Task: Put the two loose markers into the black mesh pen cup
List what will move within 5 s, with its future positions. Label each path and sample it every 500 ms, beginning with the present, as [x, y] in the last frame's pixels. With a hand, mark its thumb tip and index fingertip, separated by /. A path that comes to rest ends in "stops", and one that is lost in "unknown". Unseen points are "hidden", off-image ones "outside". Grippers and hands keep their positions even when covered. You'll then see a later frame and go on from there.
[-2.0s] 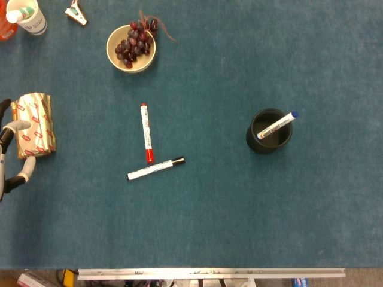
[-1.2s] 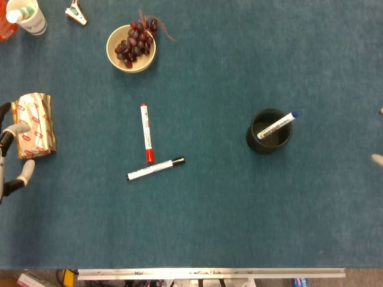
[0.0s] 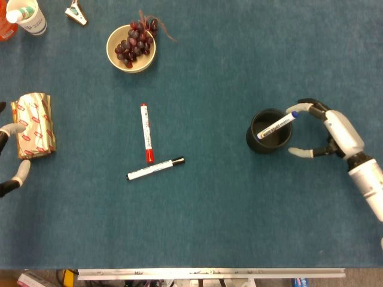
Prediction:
black mesh pen cup: [269, 130] [267, 130] [260, 126] [255, 119] [263, 108] [294, 95] [335, 86] [346, 84] [352, 83] [356, 82] [355, 81]
black-capped marker: [156, 169] [156, 169] [156, 169] [156, 169] [156, 169] [156, 169] [156, 169] [156, 169] [156, 169] [154, 167] [148, 161]
blue-capped marker: [277, 126] [276, 126] [268, 122] [264, 115] [274, 105] [308, 94] [349, 89] [360, 88] [365, 88] [370, 87] [369, 86]
left robot hand: [27, 161]/[25, 128] [26, 159]/[26, 125] [26, 159]/[26, 125] [26, 160]/[25, 128] [34, 160]/[36, 130] [65, 165]/[75, 141] [101, 177]/[111, 159] [120, 182]/[128, 166] [134, 184]/[141, 170] [139, 179]/[145, 168] [126, 166]/[133, 154]
right robot hand: [289, 150]/[287, 111] [276, 150]/[274, 109] [263, 145]/[263, 103] [258, 138]/[259, 96] [266, 129]/[270, 85] [296, 120]/[302, 70] [334, 112]/[344, 60] [345, 110]/[355, 59] [350, 109]/[361, 58] [355, 108]/[366, 57] [354, 107]/[365, 57]

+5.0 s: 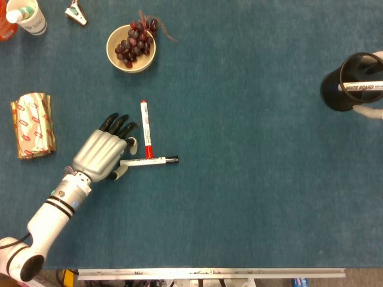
black mesh pen cup: [355, 81] [358, 81] [360, 79] [362, 80] [352, 83] [320, 92] [267, 108] [229, 121] [205, 129] [195, 129] [183, 126]
black-capped marker: [148, 161] [148, 161] [148, 163] [151, 168] [149, 160] [137, 137] [134, 121] [148, 113] [159, 112] [168, 120] [172, 123]
blue-capped marker: [369, 86] [372, 86] [374, 84] [375, 85] [366, 88] [333, 95] [277, 108] [237, 116] [211, 118] [200, 118] [186, 114]
left robot hand: [126, 166]/[133, 154] [127, 168]/[133, 156] [127, 169]/[133, 158] [130, 168]/[134, 159] [128, 158]/[130, 151] [115, 137]/[116, 130] [110, 120]/[111, 112] [122, 109]/[123, 103] [133, 106]/[133, 100] [141, 111]/[144, 105] [149, 116]/[156, 108]
right robot hand: [354, 107]/[365, 57] [357, 107]/[369, 57] [358, 105]/[371, 55] [360, 106]/[372, 56] [351, 109]/[362, 59] [321, 117]/[328, 67] [271, 130]/[271, 80] [236, 142]/[230, 94] [214, 148]/[206, 101] [204, 147]/[197, 100] [191, 145]/[184, 98]

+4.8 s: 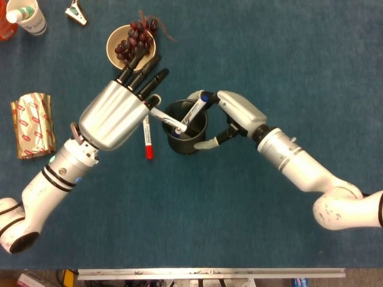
black mesh pen cup: [186, 127] [178, 126] [212, 107] [250, 92] [294, 90] [308, 98] [314, 99] [317, 96] [318, 96] stops
black-capped marker: [173, 123] [171, 122] [203, 102] [240, 86] [284, 84] [298, 91] [304, 91] [309, 88] [310, 87] stops
blue-capped marker: [190, 116] [179, 112] [214, 93] [255, 78] [303, 78] [317, 86] [323, 87] [328, 85] [329, 84] stops
left robot hand: [147, 114]/[151, 108] [153, 118]/[163, 109] [126, 111]/[141, 88] [105, 111]/[123, 81] [105, 132]/[120, 114] [125, 151]/[142, 141] [141, 155]/[156, 147] [145, 154]/[159, 148] [146, 154]/[157, 150] [146, 154]/[155, 150] [146, 153]/[153, 150]
right robot hand: [194, 146]/[187, 99] [187, 145]/[180, 97] [218, 128]/[214, 79] [255, 115]/[253, 63] [297, 115]/[300, 60] [310, 122]/[314, 69] [315, 123]/[321, 71] [319, 121]/[326, 69] [320, 120]/[327, 68] stops

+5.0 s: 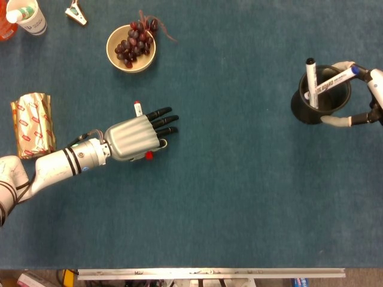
black mesh pen cup: [321, 94] [318, 96] [288, 102] [257, 108] [230, 109] [210, 106] [192, 105] [182, 107] [185, 110] [194, 120] [206, 127]
black-capped marker: [312, 85] [309, 87] [278, 96] [247, 104] [221, 106] [201, 102] [183, 101] [173, 102] [176, 104] [186, 115] [198, 123]
red-capped marker: [143, 130] [144, 130] [140, 117] [137, 104] [138, 93] [150, 90] [168, 96] [180, 99] [184, 105] [192, 115] [203, 124]
blue-capped marker: [332, 83] [329, 84] [296, 91] [263, 98] [235, 101] [215, 98] [197, 97] [187, 98] [189, 100] [197, 111] [210, 119]
left robot hand: [146, 153]/[153, 150] [148, 152]/[154, 148] [146, 134]/[149, 126] [143, 115]/[144, 106] [142, 100]/[141, 89] [152, 93]/[149, 80] [169, 94]/[166, 81] [179, 98]/[181, 79] [171, 102]/[181, 63] [156, 102]/[165, 46] [152, 112]/[162, 58]
right robot hand: [322, 119]/[329, 67] [319, 120]/[326, 68] [291, 125]/[293, 75] [263, 130]/[259, 82] [237, 130]/[232, 83] [217, 126]/[213, 80] [199, 125]/[195, 80] [189, 127]/[184, 82] [192, 130]/[188, 84] [202, 140]/[196, 95] [215, 146]/[208, 103]

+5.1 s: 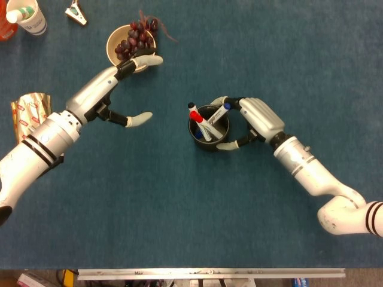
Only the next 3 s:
red-capped marker: [206, 125] [206, 129] [208, 140] stops
blue-capped marker: [213, 120] [214, 123] [218, 127] stops
left robot hand: [151, 114]/[162, 60] [151, 115]/[162, 62] [151, 117]/[163, 65] [153, 117]/[163, 64] [154, 117]/[164, 63] [141, 112]/[151, 58] [107, 105]/[115, 55]
right robot hand: [217, 146]/[211, 105] [217, 148]/[209, 106] [220, 150]/[211, 109] [226, 149]/[213, 95] [235, 151]/[221, 92] [275, 143]/[264, 80] [340, 119]/[332, 78]

